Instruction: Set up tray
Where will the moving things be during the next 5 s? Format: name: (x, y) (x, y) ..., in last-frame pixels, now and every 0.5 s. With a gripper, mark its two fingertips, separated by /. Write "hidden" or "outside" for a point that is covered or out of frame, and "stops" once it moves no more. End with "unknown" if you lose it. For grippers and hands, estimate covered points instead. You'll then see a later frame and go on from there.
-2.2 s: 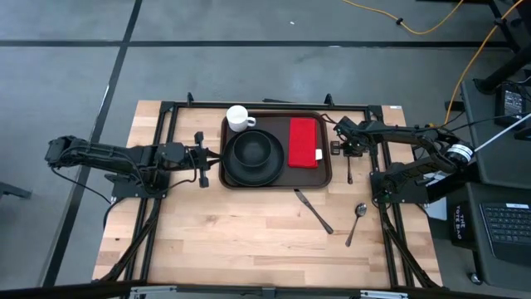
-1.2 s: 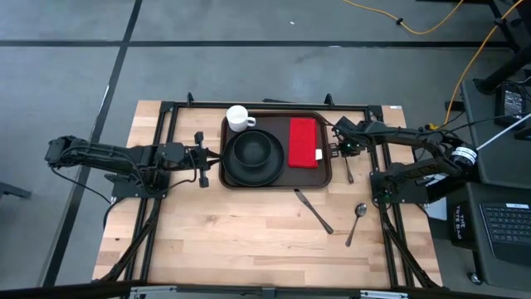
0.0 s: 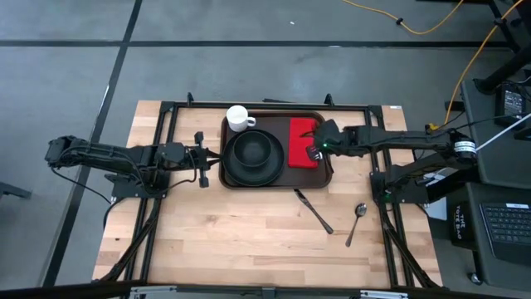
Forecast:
metal fork: (327, 150) (317, 147) (309, 144) (304, 140) (304, 137) (305, 140) stops
robot's right gripper: (318, 142)/(319, 142) (309, 136)/(310, 136) (306, 133)/(307, 133) (302, 130)/(303, 130) (303, 128)/(304, 128) (303, 134)/(305, 134) stops

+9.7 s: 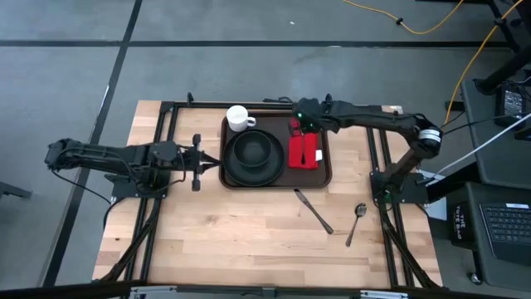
robot's right gripper: (304, 126)/(308, 125) (305, 151)/(309, 149) (310, 181)/(315, 179) (325, 199)/(329, 198) (342, 214)/(348, 215) (351, 221)/(356, 221) (355, 221)/(360, 221) stops

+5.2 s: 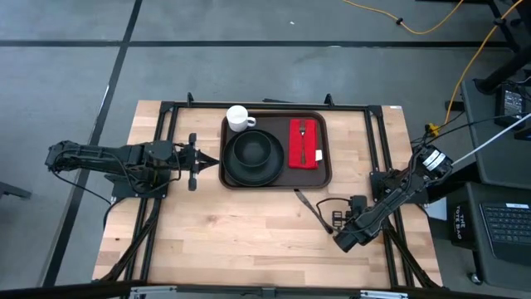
metal spoon: hidden hidden hidden hidden (345, 219) (341, 215) (331, 207) (318, 185) (299, 175) (298, 156) (297, 139)
robot's right gripper: (353, 219)/(358, 219) (348, 216)/(352, 216) (342, 215)/(347, 215) (344, 215)/(345, 215) (344, 215)/(344, 215) (339, 210)/(339, 210) (327, 201)/(328, 201) (316, 180)/(316, 180) (296, 170)/(296, 169) (296, 144)/(296, 144) (299, 129)/(300, 129)

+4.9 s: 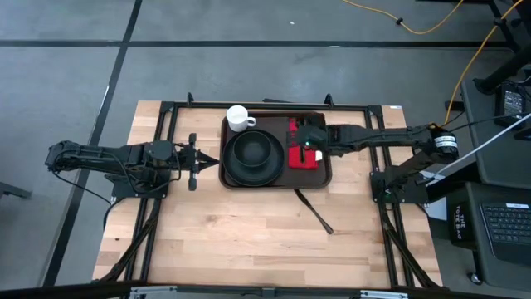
robot's left gripper: (219, 162)/(219, 162) (219, 162)/(219, 162) (219, 162)/(219, 162) (219, 162)/(219, 162) (219, 162)/(219, 162) (219, 162)/(219, 162) (219, 162)/(219, 162) (219, 162)/(219, 162) (219, 162)/(219, 162) (219, 162)/(219, 162) (208, 158)/(208, 159)
robot's right gripper: (299, 132)/(300, 132) (296, 130)/(297, 130) (296, 134)/(297, 134) (296, 135)/(297, 135) (296, 134)/(296, 134) (296, 134)/(296, 134) (295, 134)/(297, 134) (295, 134)/(297, 134) (295, 133)/(297, 134) (290, 133)/(292, 132) (289, 147)/(289, 147)

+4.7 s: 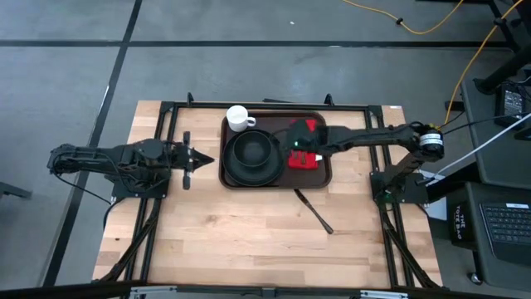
robot's left gripper: (215, 160)/(215, 160) (206, 158)/(206, 159) (206, 164)/(206, 164) (205, 160)/(205, 160) (226, 167)/(226, 167) (243, 174)/(243, 174) (252, 186)/(252, 186) stops
robot's right gripper: (291, 138)/(292, 137) (288, 156)/(288, 156) (298, 171)/(298, 171) (301, 181)/(301, 181) (307, 200)/(307, 200) (328, 215)/(328, 215) (336, 226)/(336, 226) (333, 233)/(333, 233) (328, 227)/(328, 227) (321, 220)/(321, 220) (319, 219)/(319, 218)

